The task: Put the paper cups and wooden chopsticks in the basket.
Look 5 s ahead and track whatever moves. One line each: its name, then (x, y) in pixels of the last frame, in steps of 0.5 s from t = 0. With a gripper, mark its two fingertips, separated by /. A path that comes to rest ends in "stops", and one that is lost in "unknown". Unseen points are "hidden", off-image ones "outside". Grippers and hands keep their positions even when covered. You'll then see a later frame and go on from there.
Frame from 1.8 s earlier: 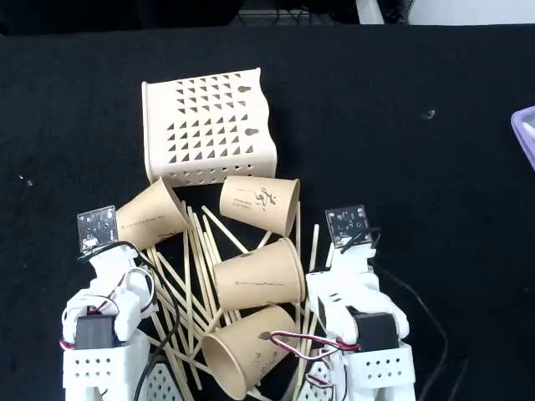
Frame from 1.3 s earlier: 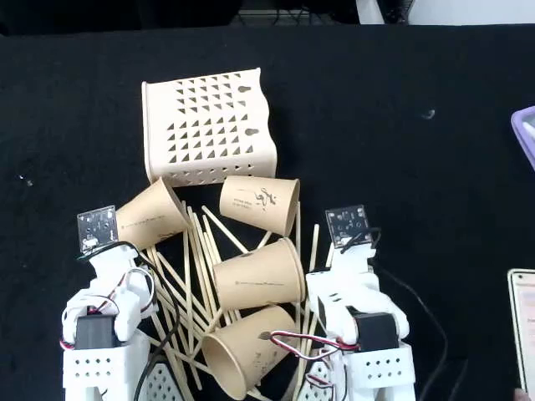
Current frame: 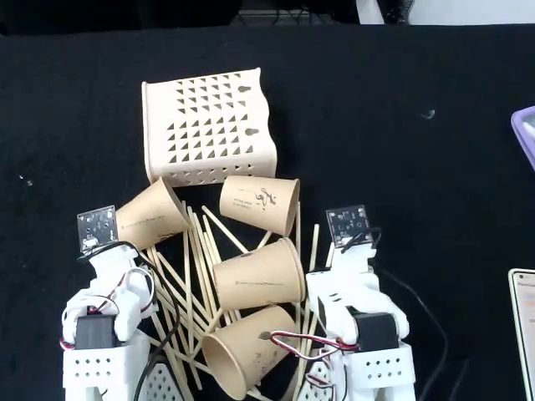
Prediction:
beige plastic basket: (208, 129) (208, 129) (208, 129) (208, 129) (208, 129) (208, 129) (208, 128) (199, 124) (95, 104) (88, 103) (104, 102)
brown paper cup: (148, 217) (148, 217) (148, 217) (148, 217) (148, 217) (148, 217) (149, 217) (145, 212) (144, 211) (136, 207) (135, 206)
left gripper: (144, 282)/(139, 279) (146, 280)/(141, 277) (162, 274)/(157, 269) (112, 263)/(106, 259) (64, 213)/(57, 209) (101, 177)/(96, 166) (149, 151)/(145, 139) (158, 134)/(154, 128) (92, 138)/(87, 130) (61, 124)/(43, 110) (74, 119)/(55, 105)
right gripper: (322, 274)/(329, 273) (321, 262)/(328, 261) (332, 185)/(340, 183) (395, 194)/(405, 191) (343, 152)/(352, 152) (325, 166)/(334, 166) (324, 185)/(333, 185) stops

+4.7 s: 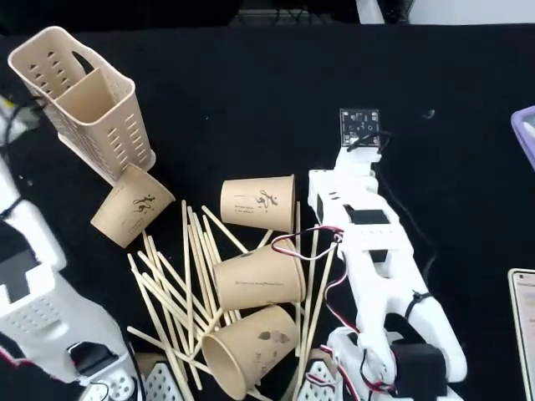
beige plastic basket: (84, 103) (117, 102) (149, 101) (162, 101) (146, 104) (139, 107) (171, 109) (185, 116) (177, 117) (167, 112) (167, 109)
brown paper cup: (133, 206) (136, 206) (139, 207) (140, 208) (140, 209) (139, 211) (135, 213) (131, 220) (131, 220) (132, 214) (132, 213)
left gripper: (48, 119)/(25, 102) (92, 119)/(76, 106) (135, 119)/(126, 111) (160, 119)/(156, 113) (158, 116)/(154, 110) (158, 114)/(154, 108) (163, 114)/(159, 108) (174, 110)/(170, 104) (169, 118)/(165, 111) (157, 125)/(153, 118) (152, 117)/(148, 109)

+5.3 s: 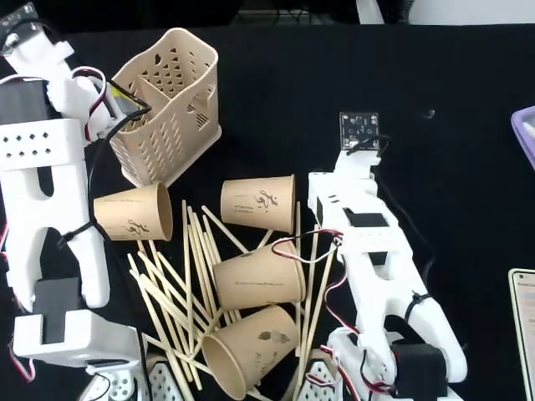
beige plastic basket: (167, 109) (176, 118) (184, 126) (193, 134) stops
brown paper cup: (259, 203) (259, 203) (259, 203) (259, 203) (259, 203) (259, 203) (259, 203) (258, 203) (256, 199) (287, 182) (328, 141)
left gripper: (149, 111)/(144, 104) (158, 121)/(154, 114) (167, 131)/(163, 124) (176, 141)/(173, 134) (165, 133)/(161, 120) (119, 141)/(115, 127) (90, 195)/(86, 184) (102, 219)/(99, 209) (107, 222)/(102, 213) stops
right gripper: (321, 189)/(329, 189) (321, 189)/(329, 189) (320, 189)/(329, 189) (320, 190)/(329, 190) (320, 193)/(330, 192) (305, 193)/(322, 191) (278, 190)/(301, 184) (269, 195)/(294, 189) (269, 198)/(284, 194) (289, 187)/(299, 184) (310, 154)/(318, 150)

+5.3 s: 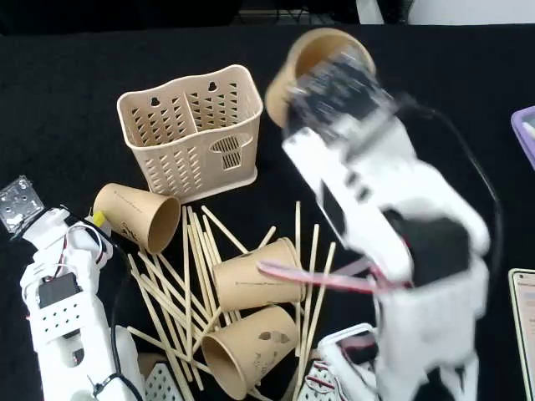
brown paper cup: (320, 79) (253, 53) (221, 63) (222, 92) (222, 106) (220, 110) (221, 114) (230, 119) (237, 116) (231, 113) (225, 110)
right gripper: (292, 102)/(300, 97) (218, 74)/(227, 69) (186, 90)/(195, 85) (192, 93)/(210, 83) (209, 101)/(231, 91) (230, 113)/(252, 105) (237, 118)/(253, 113) (253, 119)/(262, 116) (255, 121)/(266, 117) (235, 129)/(249, 122) (215, 137)/(232, 127)

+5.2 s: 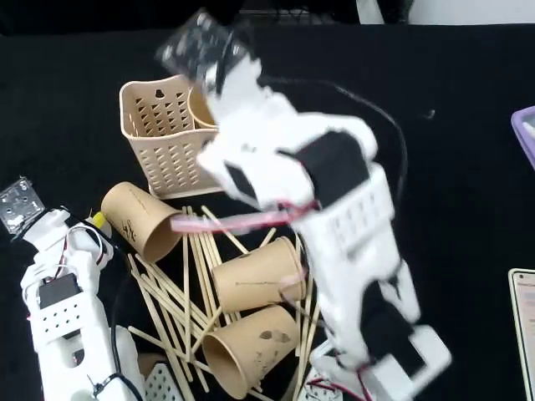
brown paper cup: (145, 221) (144, 221) (144, 221) (140, 235) (144, 245) (192, 224) (244, 143) (211, 67) (227, 79) (222, 103) (222, 103)
right gripper: (207, 140)/(226, 129) (188, 238)/(205, 210) (170, 247)/(184, 213) (161, 247)/(169, 228) (157, 246)/(161, 238) (193, 218)/(199, 210) (272, 116)/(282, 111) (239, 48)/(247, 46) (253, 62)/(262, 59) (266, 92)/(289, 82) (272, 190)/(293, 180)

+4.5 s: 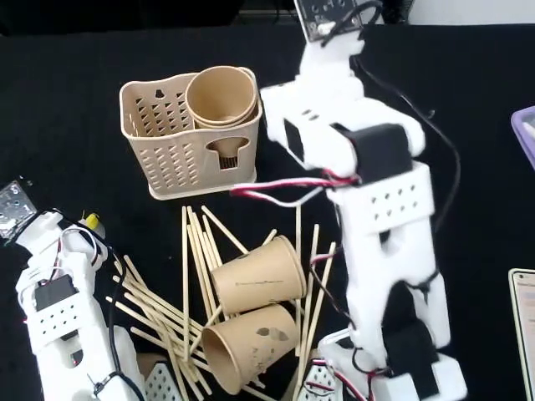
brown paper cup: (261, 277) (261, 277) (261, 277) (260, 277) (248, 275) (232, 270) (232, 267) (232, 264) (229, 255) (227, 246) (226, 241)
brown paper cup: (247, 348) (247, 348) (247, 348) (247, 348) (245, 342) (242, 333) (243, 330) (243, 327) (242, 322) (241, 317) (240, 314)
right gripper: (266, 92)/(289, 82) (272, 190)/(293, 180) (274, 259)/(295, 248) (272, 271)/(292, 259) (271, 268)/(286, 258) (263, 271)/(278, 259) (253, 272)/(272, 256) (244, 272)/(266, 253) (246, 269)/(265, 252) (248, 266)/(265, 250) (249, 264)/(264, 249)

